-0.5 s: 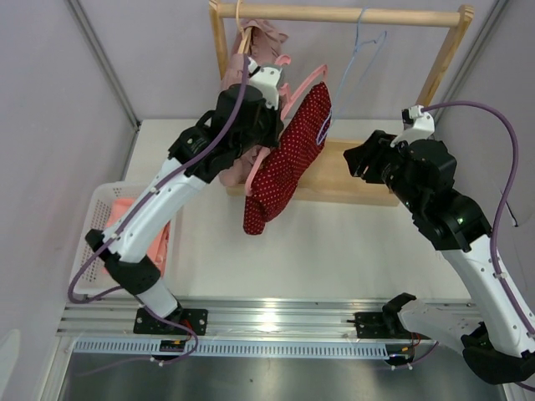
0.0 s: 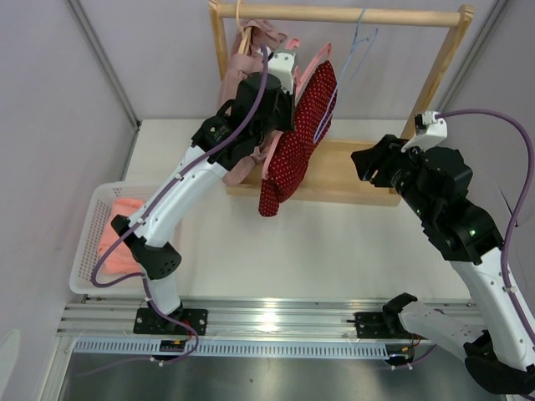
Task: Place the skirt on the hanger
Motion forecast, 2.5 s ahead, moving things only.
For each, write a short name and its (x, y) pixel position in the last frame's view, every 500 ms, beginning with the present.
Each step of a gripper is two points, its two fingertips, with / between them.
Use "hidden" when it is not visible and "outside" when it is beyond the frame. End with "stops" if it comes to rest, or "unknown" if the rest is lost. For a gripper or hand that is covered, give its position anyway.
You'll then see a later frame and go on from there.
red polka-dot skirt: (297, 139) (302, 105) (297, 82) (297, 81) (296, 91) (283, 117)
pink plastic hanger: (293, 99) (291, 68) (287, 50) (287, 48) (286, 52) (284, 67)
dusty pink garment: (249, 104) (246, 107) (246, 110) (246, 110) (245, 110) (238, 111)
robot's left gripper: (293, 108)/(293, 108) (288, 80)/(288, 80) (288, 65)/(288, 65) (286, 61)/(286, 61) (290, 62)/(290, 62) (288, 54)/(302, 57)

